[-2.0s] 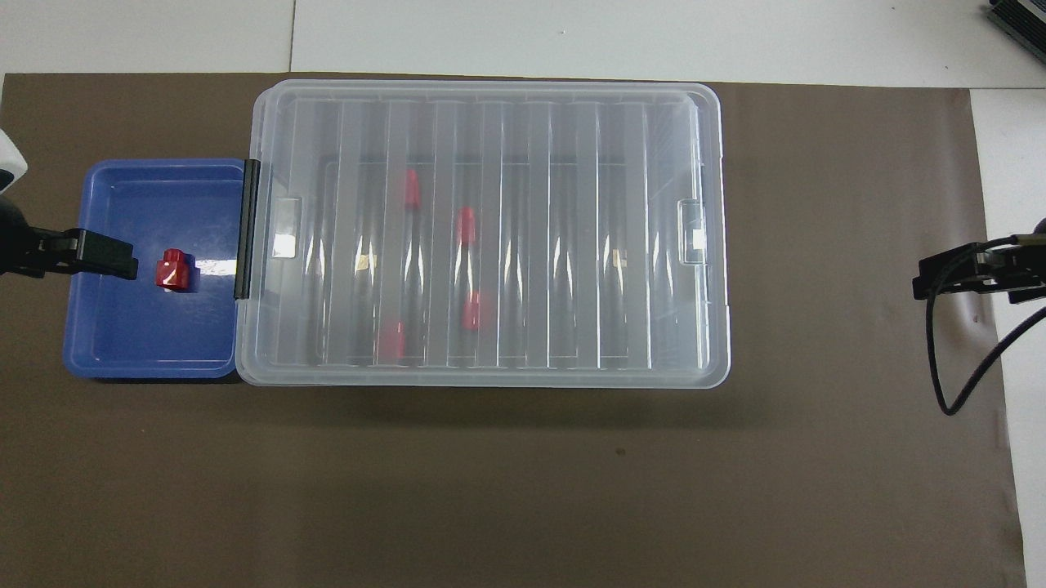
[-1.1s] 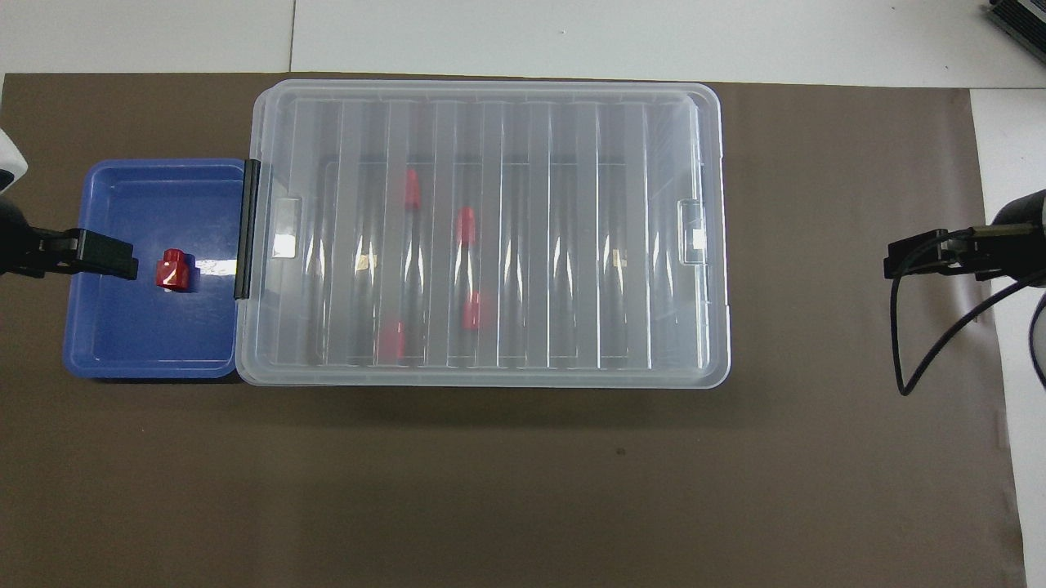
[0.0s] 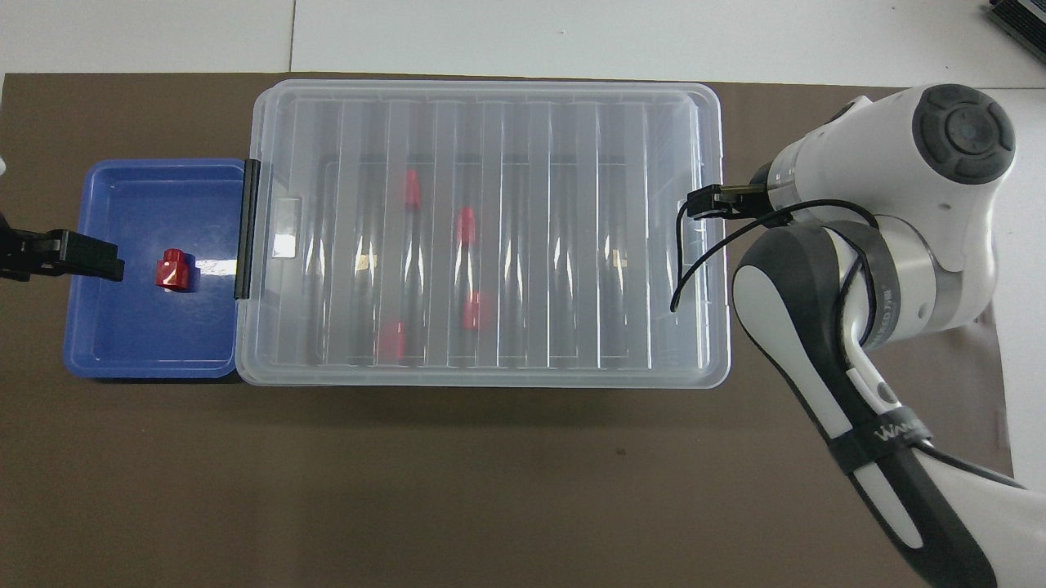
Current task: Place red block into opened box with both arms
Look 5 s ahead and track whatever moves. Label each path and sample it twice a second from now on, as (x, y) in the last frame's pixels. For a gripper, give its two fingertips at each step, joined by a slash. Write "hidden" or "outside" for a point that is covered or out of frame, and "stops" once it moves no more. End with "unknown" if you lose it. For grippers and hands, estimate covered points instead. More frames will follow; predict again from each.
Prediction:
clear plastic lid: (489, 234) (489, 234) (496, 233) (522, 233) (551, 234) (573, 234) (594, 234) (622, 235) (632, 235) stops
robot's left gripper: (112, 268)/(24, 269) (112, 268)/(24, 269) (112, 268)/(24, 269) (112, 268)/(24, 269) (112, 269)/(23, 270) (104, 270)/(13, 271) (103, 223)/(18, 226) (145, 217)/(74, 222) (167, 244)/(103, 249) (189, 257)/(130, 263) (193, 270)/(149, 273)
robot's right gripper: (766, 213)/(699, 211) (766, 209)/(700, 206) (774, 210)/(709, 207) (804, 206)/(738, 202) (842, 211)/(773, 207) (866, 213)/(796, 209) (894, 216)/(821, 211) (920, 221)/(846, 214) (940, 224)/(865, 215) (955, 226)/(879, 217) (942, 222)/(866, 213)

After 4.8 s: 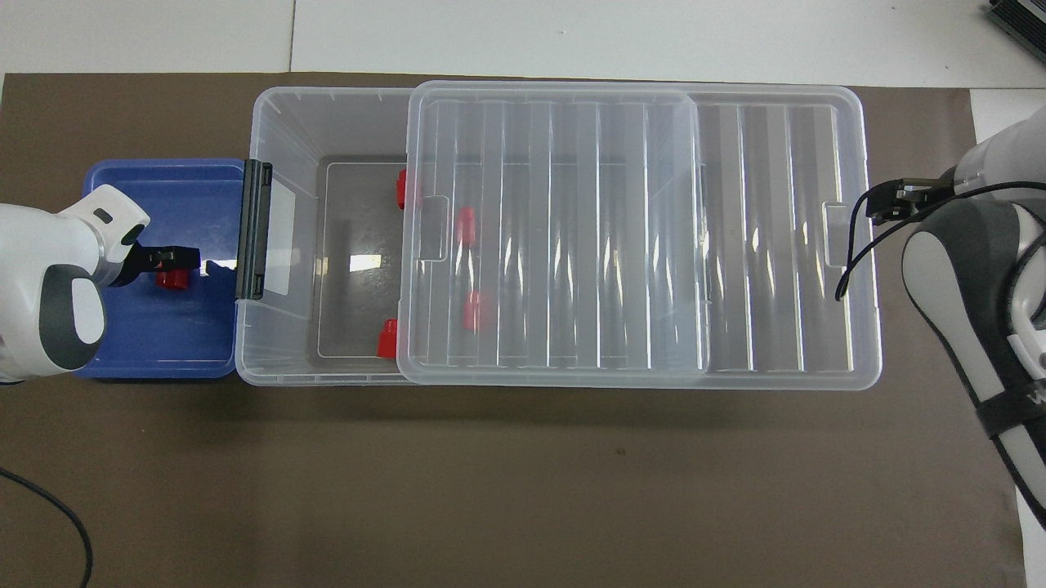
red block: (172, 271) (172, 270) (155, 258) (113, 230) (201, 196) (266, 193) (321, 206) (349, 233) (367, 254) (376, 261) (376, 261)
robot's left gripper: (192, 262)/(137, 267) (182, 272)/(160, 274) (170, 252)/(146, 253) (129, 226)/(103, 229) (224, 182)/(200, 195) (304, 176)/(282, 191) (351, 205)/(329, 218) (351, 220)/(328, 228) (377, 250)/(355, 256) (383, 258)/(362, 263) (384, 255)/(355, 263)
robot's right gripper: (954, 224)/(877, 216) (920, 216)/(849, 204) (961, 224)/(882, 208) (1013, 266)/(924, 257) (1007, 266)/(918, 257) stops

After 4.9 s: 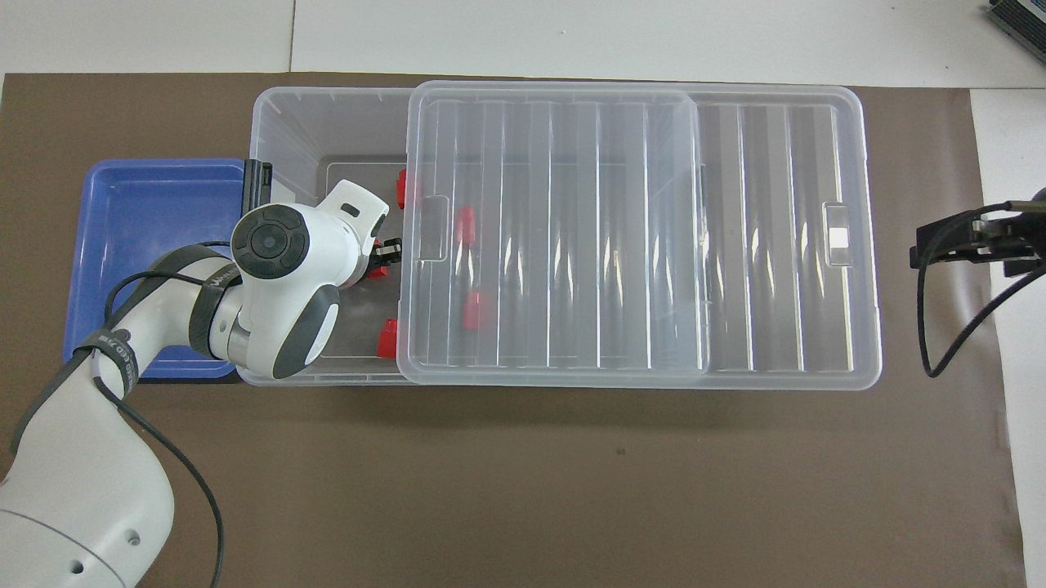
clear plastic lid: (637, 235) (637, 235) (637, 235) (637, 235) (637, 235) (637, 235) (637, 235) (637, 235) (602, 235) (569, 234) (529, 234)
robot's left gripper: (382, 256)/(357, 262) (394, 250)/(340, 267) (386, 231)/(343, 269) (374, 231)/(331, 273) (345, 239)/(294, 286) (305, 253)/(231, 282) (201, 255)/(111, 257) (155, 259)/(66, 249) (152, 252)/(62, 242) (151, 251)/(62, 242) (177, 250)/(93, 244)
robot's right gripper: (1005, 267)/(917, 258) (1004, 267)/(916, 259) (1004, 267)/(916, 259) (1004, 267)/(916, 259) (989, 263)/(917, 260) (966, 232)/(964, 232) (927, 204)/(926, 204) (879, 200)/(878, 200) (830, 198)/(829, 198) (795, 200)/(795, 200) (756, 205)/(755, 206)

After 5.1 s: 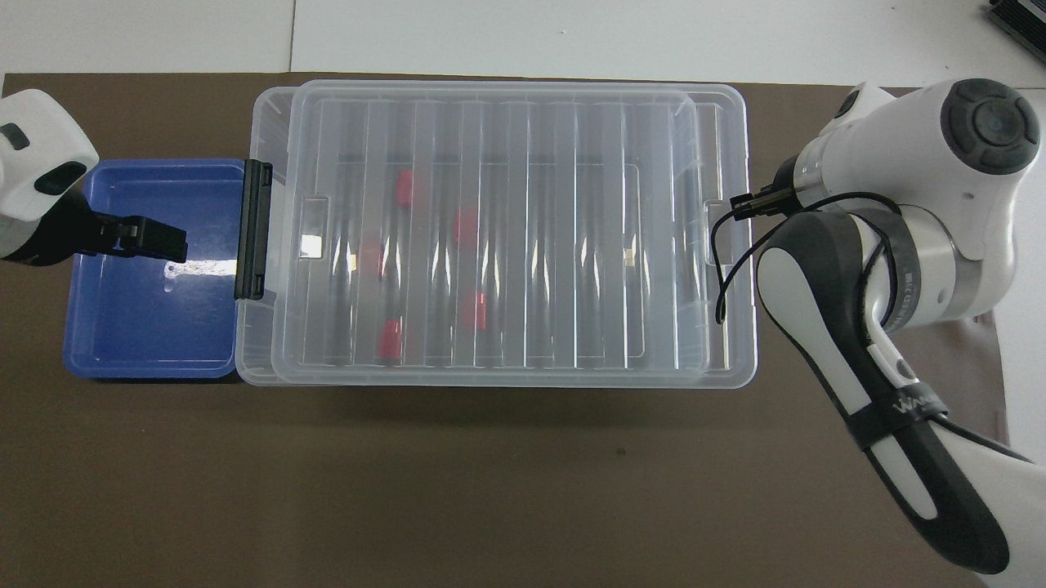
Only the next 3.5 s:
clear plastic lid: (517, 234) (504, 234) (498, 234) stops
robot's right gripper: (750, 207)/(749, 207) (731, 211)/(730, 211) (729, 213)/(729, 213) (757, 212)/(728, 219) (921, 210)/(846, 218) (1017, 266)/(930, 260) (1019, 278)/(930, 270) (1004, 275)/(914, 270)

